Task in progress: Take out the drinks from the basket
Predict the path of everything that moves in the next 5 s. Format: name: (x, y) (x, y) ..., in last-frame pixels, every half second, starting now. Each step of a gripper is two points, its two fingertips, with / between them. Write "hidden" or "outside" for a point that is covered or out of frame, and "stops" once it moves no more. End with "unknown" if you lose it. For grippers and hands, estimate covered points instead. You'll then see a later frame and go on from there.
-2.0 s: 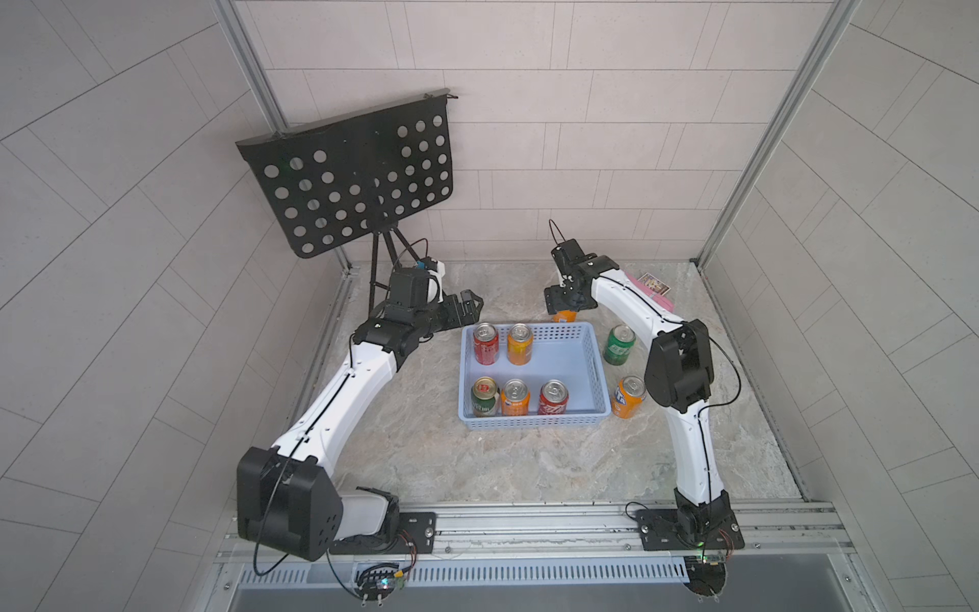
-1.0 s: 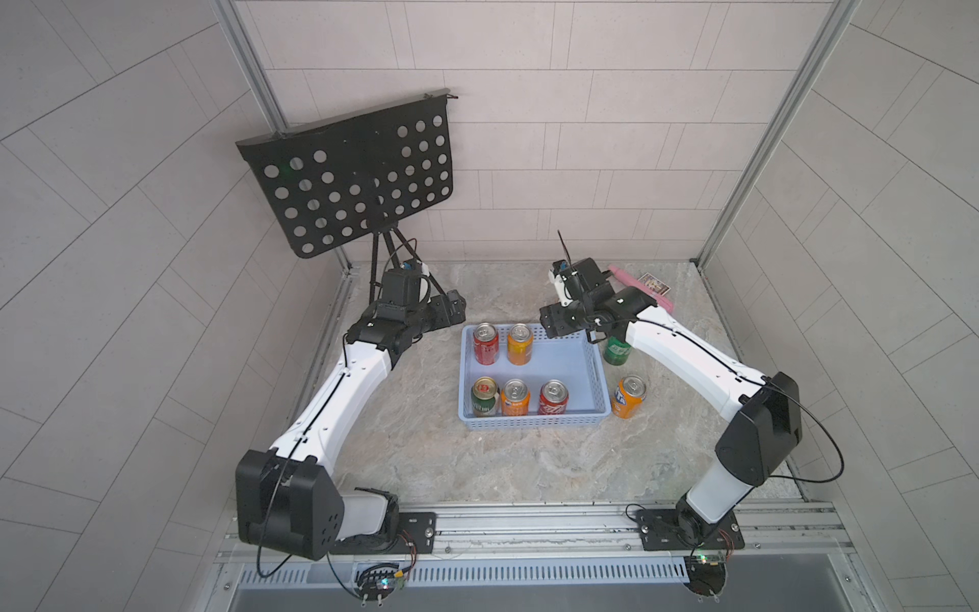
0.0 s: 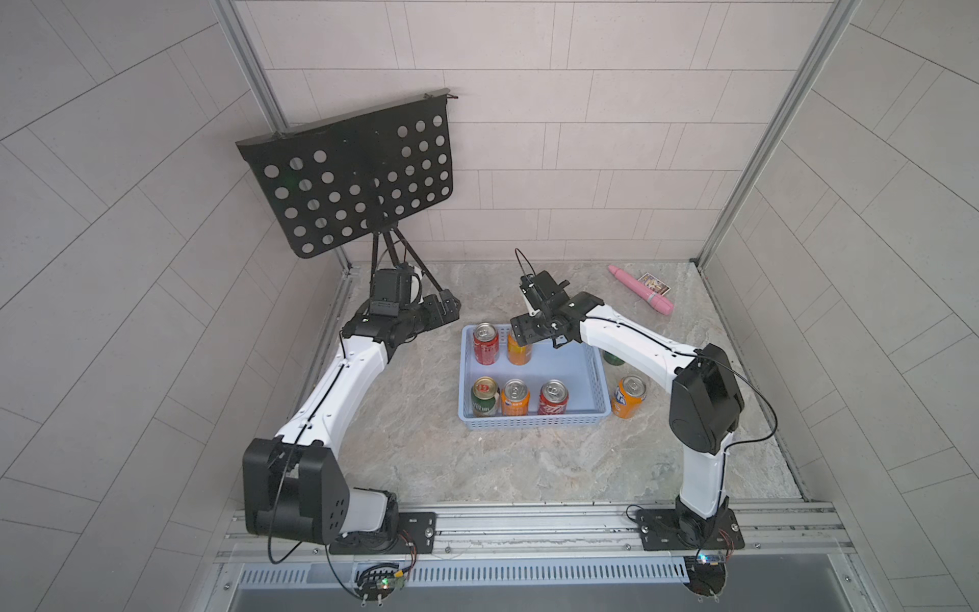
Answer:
yellow-orange soda can: (520, 344) (520, 344) (520, 344) (520, 344) (525, 347) (524, 333) (522, 310) (523, 300) stops
left gripper: (451, 291)/(460, 303) (451, 291)/(460, 303) (451, 291)/(460, 303) (451, 291)/(461, 303) (453, 290)/(462, 303) (459, 287)/(470, 300) (462, 284)/(474, 296) (463, 274)/(475, 285) stops
right gripper: (517, 344)/(543, 338) (508, 349)/(534, 343) (506, 352)/(532, 346) (510, 355)/(531, 348) (514, 356)/(537, 350) (514, 343)/(537, 337) (514, 319)/(535, 313) (515, 308)/(537, 303) stops

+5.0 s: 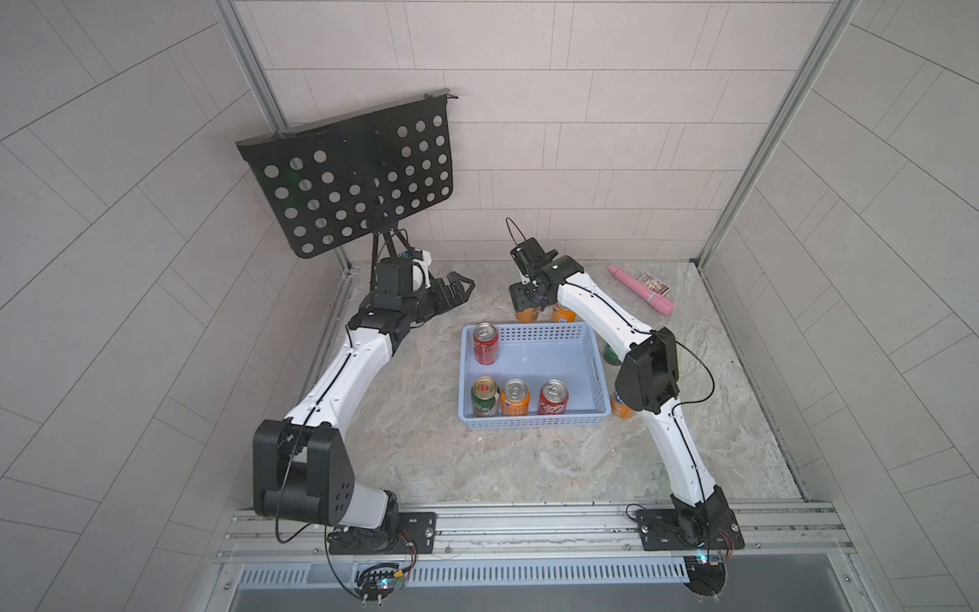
left gripper: (462, 272)/(474, 283) (462, 272)/(474, 283) (462, 272)/(474, 283) (461, 274)/(473, 286) (455, 279)/(467, 291) (441, 290)/(451, 304) (430, 293)/(439, 310) (424, 292)/(433, 307) (428, 288)/(440, 301) stops
right gripper: (516, 309)/(538, 306) (516, 320)/(538, 315) (516, 324)/(540, 320) (514, 314)/(543, 310) (524, 311)/(551, 306) (542, 340)/(567, 333) (530, 356)/(554, 349) (499, 354)/(523, 347) (481, 348)/(506, 340) (473, 351)/(499, 343) (474, 355)/(500, 347)

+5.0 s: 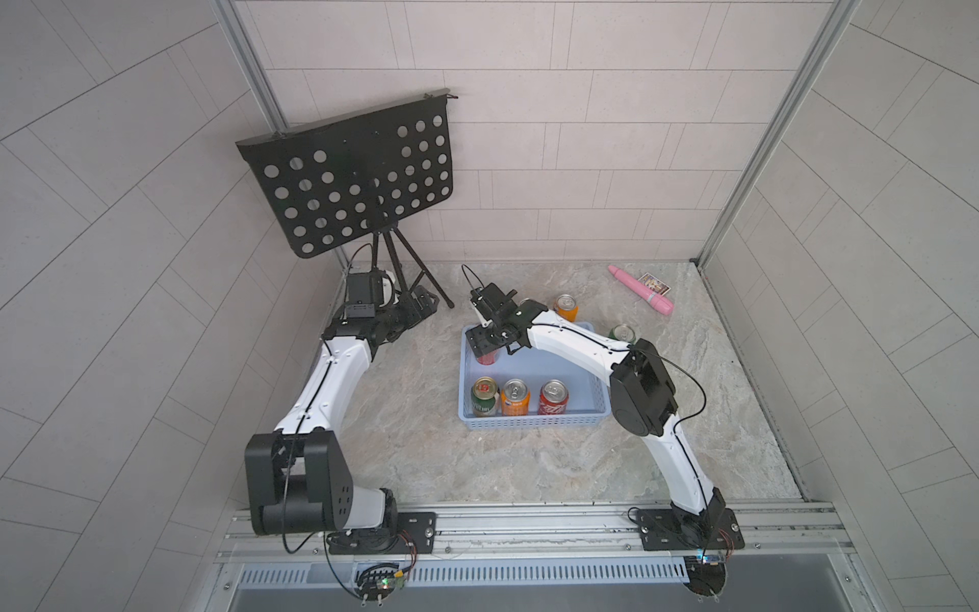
red cola can: (485, 343) (487, 343) (490, 343) (491, 336) (487, 321) (488, 312) (489, 304) (490, 303) (490, 308) stops
left gripper: (427, 286)/(439, 298) (427, 286)/(440, 298) (428, 283)/(441, 295) (428, 277)/(440, 289) (427, 271)/(439, 281) (429, 267)/(442, 278) stops
right gripper: (474, 355)/(500, 347) (477, 355)/(499, 347) (480, 353)/(503, 346) (481, 343)/(503, 337) (477, 327)/(499, 321) (479, 319)/(500, 314) (480, 312)/(501, 307) (480, 311)/(502, 306) (480, 317)/(503, 311) (480, 324)/(503, 316) (479, 327)/(504, 319)

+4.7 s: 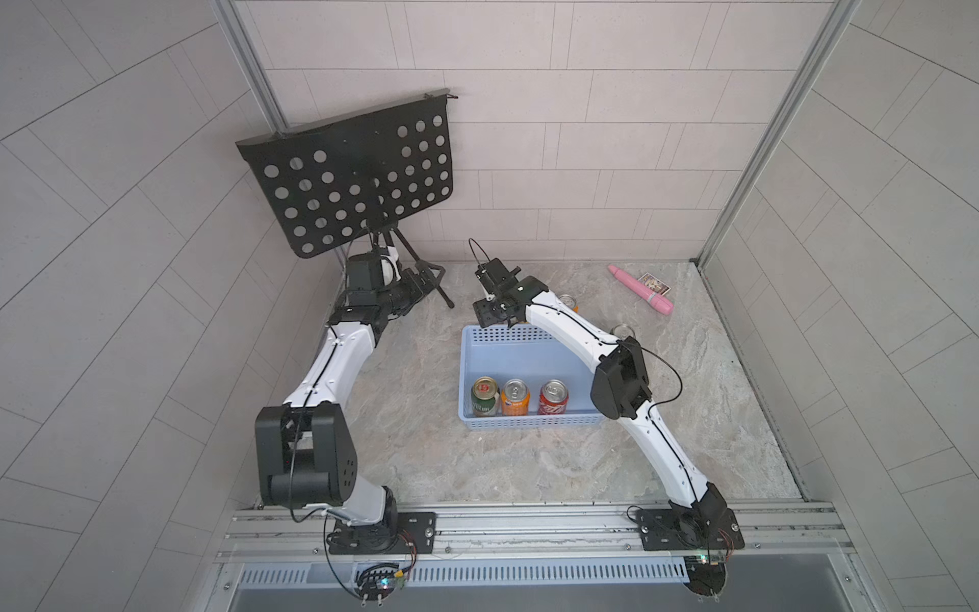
left gripper: (431, 262)/(445, 271) (431, 263)/(445, 272) (431, 263)/(445, 273) (433, 268)/(446, 278) (432, 279)/(445, 289) (431, 291)/(444, 301) stops
right gripper: (480, 326)/(503, 318) (478, 327)/(504, 319) (476, 323)/(505, 317) (500, 303)/(527, 298) (529, 332)/(553, 325) (557, 373)/(578, 364) (545, 391)/(568, 385) (540, 401)/(564, 396) stops

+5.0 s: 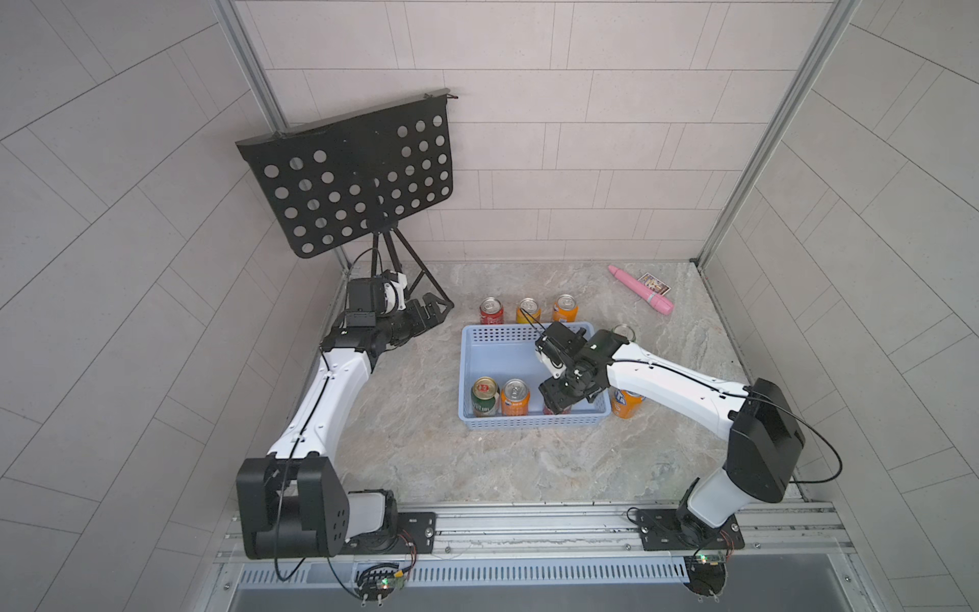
red cola can: (557, 398) (559, 385) (563, 397) (566, 422) (572, 435) (576, 445) stops
right gripper: (545, 405)/(569, 401) (550, 391)/(571, 393) (556, 403)/(577, 412) (563, 429)/(584, 444) (566, 442)/(587, 460) (568, 452)/(588, 470) (565, 457)/(589, 476) (562, 455)/(588, 474) (558, 434)/(582, 453) (550, 398)/(570, 416) (528, 385)/(547, 397)

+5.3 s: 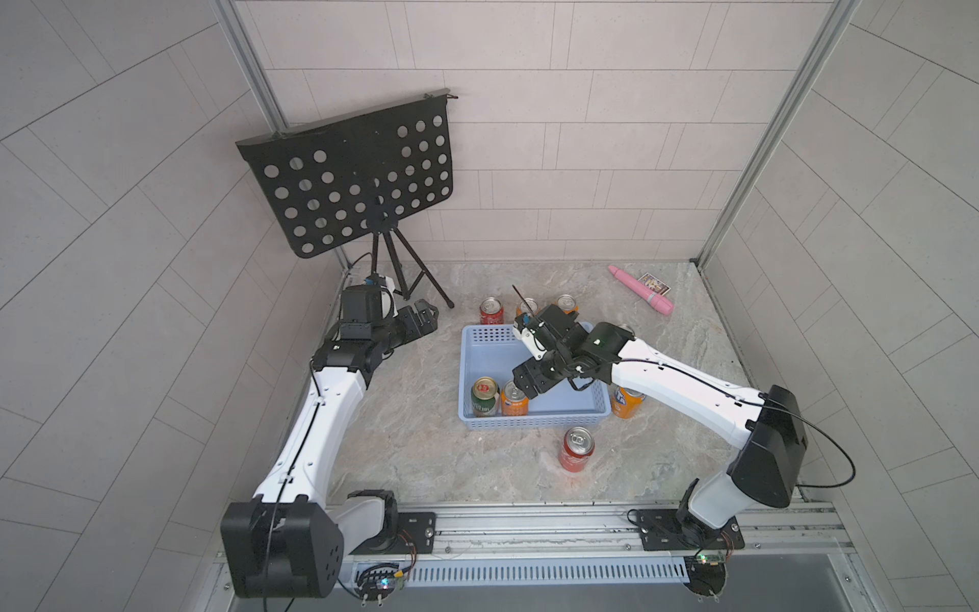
orange soda can: (516, 399) (516, 399) (516, 399) (516, 399) (521, 397) (526, 393) (532, 389) (535, 396) (537, 410) (535, 419) (533, 427)
right gripper: (517, 386)/(535, 398) (499, 402)/(522, 412) (499, 404)/(522, 413) (503, 403)/(523, 412) (508, 399)/(529, 410) (517, 397)/(538, 409) (526, 394)/(546, 409) (530, 405)/(550, 421) (531, 425)/(551, 441) (527, 433)/(547, 450) (524, 439)/(545, 456)

